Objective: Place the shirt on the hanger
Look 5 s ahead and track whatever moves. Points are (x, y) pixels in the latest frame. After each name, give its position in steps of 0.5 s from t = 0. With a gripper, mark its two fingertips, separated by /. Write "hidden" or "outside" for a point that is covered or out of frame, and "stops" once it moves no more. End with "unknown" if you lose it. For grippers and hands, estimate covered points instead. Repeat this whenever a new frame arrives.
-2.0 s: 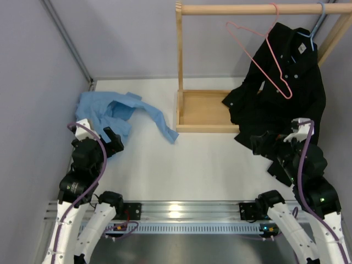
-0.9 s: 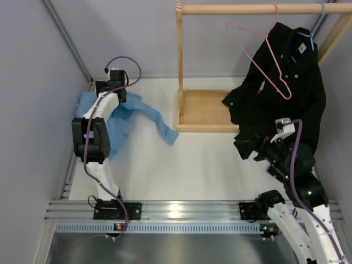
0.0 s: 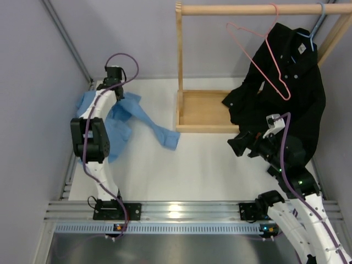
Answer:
light blue shirt: (114, 123) (155, 118) (159, 144) (160, 148) (159, 148) (159, 156) (157, 162) (157, 162) (157, 162) (159, 161) (168, 159)
robot's left gripper: (113, 97)/(113, 97) (171, 121)/(171, 121) (191, 184)/(199, 189) (166, 157)/(186, 163) (144, 149)/(165, 151) (144, 127)/(165, 125) (142, 131)/(162, 130) (141, 133)/(162, 132) (144, 136)/(164, 136) (146, 137)/(166, 138) (167, 128)/(186, 136)
robot's right gripper: (229, 140)/(244, 137) (227, 134)/(242, 132) (220, 145)/(234, 146) (210, 151)/(222, 152) (202, 139)/(202, 139) (183, 171)/(183, 171) (188, 201)/(197, 192) (198, 164)/(208, 162) (191, 173)/(196, 172) (191, 165)/(191, 165) (207, 144)/(207, 144)

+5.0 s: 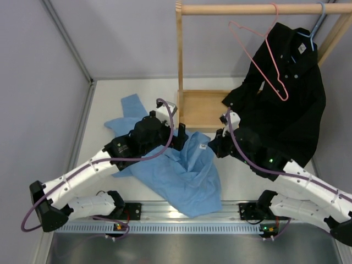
light blue shirt: (169, 159) (184, 157) (185, 157) (189, 147) (190, 143) (189, 155) (188, 162) stops
robot's left gripper: (169, 127)/(188, 136) (191, 131)/(206, 142) (202, 140)/(208, 143) (192, 105)/(192, 105) (179, 136)/(179, 136) (178, 143)/(178, 143) (189, 144)/(194, 147) (186, 152)/(196, 158) (194, 137)/(209, 142) (191, 142)/(202, 145) (196, 142)/(196, 142)
robot's right gripper: (209, 144)/(209, 144) (226, 141)/(226, 141) (227, 139)/(227, 139) (225, 100)/(225, 100) (217, 123)/(217, 123) (216, 138)/(216, 138) (218, 133)/(218, 133) (215, 135)/(220, 133) (220, 133)/(226, 131) (227, 130)/(235, 128) (227, 132)/(239, 128)

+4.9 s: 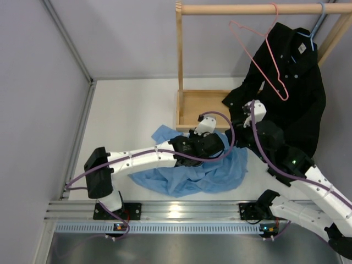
light blue shirt: (190, 162) (190, 160) (188, 162) (188, 162) (188, 162) (188, 162) (188, 162) (188, 162) (188, 158) (187, 157) (184, 151)
pink wire hanger: (261, 52) (261, 52) (261, 52) (260, 51) (260, 50) (264, 49) (266, 41) (260, 50) (232, 107) (222, 134) (210, 132)
robot's left gripper: (196, 143)/(196, 143) (182, 130)/(182, 130) (171, 147)/(171, 147) (171, 150)/(171, 150) (171, 151)/(171, 151) (171, 150)/(171, 150) (170, 147)/(170, 147) (171, 141)/(171, 141) (174, 123)/(174, 123) (177, 123)/(177, 123) (190, 128)/(190, 128)
robot's right gripper: (227, 131)/(237, 128) (252, 95)/(278, 90) (274, 67)/(300, 67) (268, 74)/(279, 74) (269, 75)/(270, 75) (266, 78)/(266, 78) (268, 71)/(268, 71) (264, 71)/(264, 71) (237, 140)/(237, 140) (234, 161)/(234, 161) (227, 169)/(227, 169)

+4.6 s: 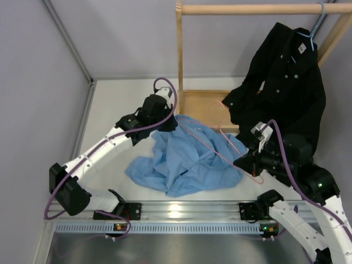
light blue shirt: (187, 157) (182, 149) (178, 143) (174, 147) (172, 143) (170, 141) (169, 143) (168, 149) (168, 152) (169, 154) (170, 156)
pink wire hanger: (219, 141) (207, 128) (196, 119) (190, 127) (192, 123) (193, 123) (191, 125) (187, 132) (185, 138) (184, 145) (180, 146)
robot's left gripper: (177, 123)/(177, 123) (194, 133)/(194, 133) (196, 123)/(196, 123) (200, 128)/(200, 128) (191, 125)/(191, 125) (184, 108)/(200, 130) (182, 84)/(190, 110) (189, 109)/(188, 135) (189, 118)/(189, 140) (189, 131)/(188, 145) (185, 144)/(185, 145)
robot's right gripper: (233, 162)/(233, 162) (223, 167)/(223, 167) (213, 144)/(213, 144) (206, 150)/(206, 150) (204, 147)/(204, 147) (204, 148)/(204, 148) (204, 149)/(204, 149) (202, 154)/(202, 154) (201, 159)/(201, 159) stops

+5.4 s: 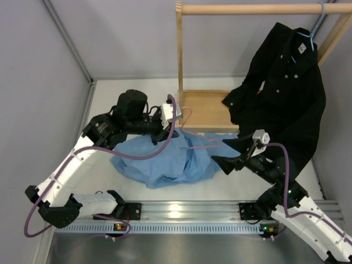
light blue shirt: (172, 156) (173, 155) (173, 155) (174, 156) (178, 155) (178, 151) (179, 146) (181, 155) (182, 157) (183, 157) (193, 164)
pink wire hanger: (174, 139) (174, 135) (173, 136) (168, 143) (172, 141) (183, 124) (186, 117) (191, 134) (193, 140) (195, 137) (200, 150)
robot's left gripper: (178, 133)/(179, 134) (172, 128)/(172, 129) (173, 128)/(173, 129) (165, 137)/(165, 138) (166, 139)/(167, 140) (176, 123)/(177, 124) (180, 104)/(181, 104) (192, 133)/(191, 134) (194, 129)/(194, 130) (197, 136)/(197, 137) (199, 149)/(198, 150)
robot's right gripper: (212, 155)/(221, 141) (203, 158)/(208, 153) (202, 150)/(202, 150) (215, 130)/(215, 130) (218, 124)/(218, 124) (208, 131)/(208, 131) (198, 150)/(203, 146) (215, 145)/(222, 133) (209, 144)/(215, 131) (214, 140)/(222, 124) (201, 144)/(202, 129)

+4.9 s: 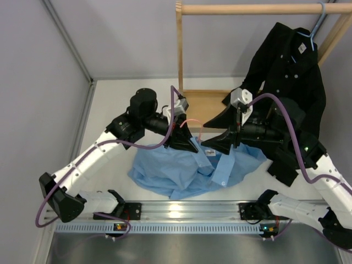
light blue shirt: (193, 164) (193, 164) (195, 163) (213, 155) (223, 155) (218, 148) (216, 148) (218, 155) (217, 160) stops
pink wire hanger: (200, 150) (201, 150) (212, 146) (235, 137) (238, 138) (233, 125) (231, 126) (227, 136) (225, 147) (225, 150) (225, 150)
robot's left gripper: (198, 149)/(198, 150) (200, 151)/(200, 152) (186, 120)/(190, 144) (164, 127)/(176, 146) (182, 127)/(182, 127) (161, 115)/(161, 115) (153, 112)/(170, 115) (184, 93)/(196, 116) (215, 136)/(211, 162) (217, 140)/(217, 150) (218, 136)/(216, 161)
robot's right gripper: (202, 143)/(204, 128) (194, 137)/(194, 137) (208, 125)/(208, 125) (239, 112)/(239, 112) (241, 112)/(241, 112) (250, 104)/(250, 104) (247, 105)/(247, 105) (238, 112)/(238, 112) (232, 131)/(232, 131) (230, 134)/(230, 134) (230, 133)/(230, 133)

